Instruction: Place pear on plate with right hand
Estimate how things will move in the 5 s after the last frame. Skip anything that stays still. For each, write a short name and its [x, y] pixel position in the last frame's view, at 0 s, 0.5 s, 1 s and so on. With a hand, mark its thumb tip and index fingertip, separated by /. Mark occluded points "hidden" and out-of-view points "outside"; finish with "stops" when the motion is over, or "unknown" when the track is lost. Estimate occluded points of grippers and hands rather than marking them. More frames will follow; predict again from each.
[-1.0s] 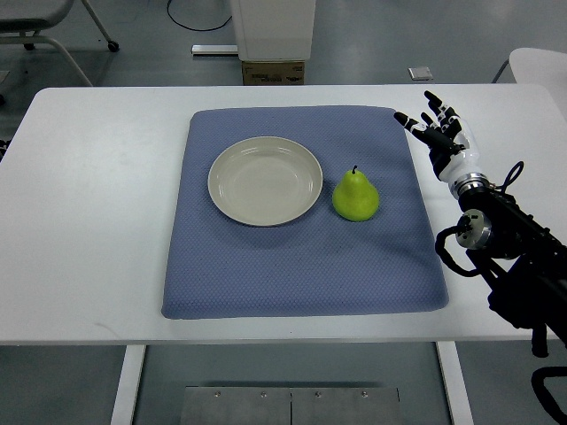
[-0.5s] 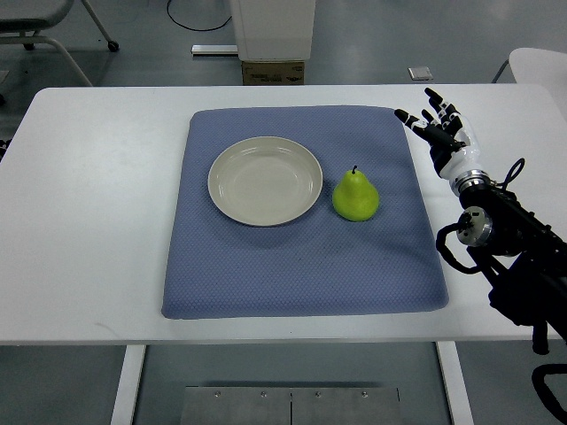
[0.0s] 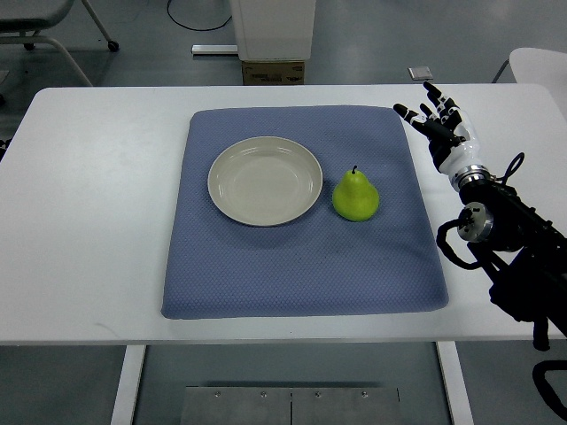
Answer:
black and white robot hand: [394, 106]/[424, 83] [405, 104]/[435, 81] [414, 104]/[444, 75] [403, 106]/[428, 64] [382, 125]/[402, 72] [365, 150]/[381, 91] [349, 175]/[359, 110] [338, 196]/[346, 125] [335, 217]/[342, 147] [334, 219]/[341, 151] [337, 214]/[338, 161]

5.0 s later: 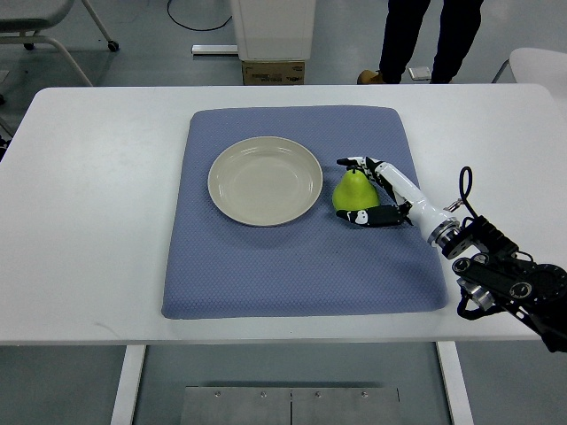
green pear: [356, 197] [356, 196] [350, 172] [331, 155] [304, 154] [278, 153] [276, 166] [281, 182] [283, 194] stops
black and white robot hand: [337, 213]/[338, 161] [338, 218]/[338, 169] [332, 196]/[334, 148] [312, 180]/[314, 132] [287, 181]/[285, 132] [261, 181]/[257, 131] [260, 191]/[257, 136] [265, 204]/[264, 141] [264, 205]/[268, 132] [293, 196]/[298, 122] [338, 163]/[354, 100]

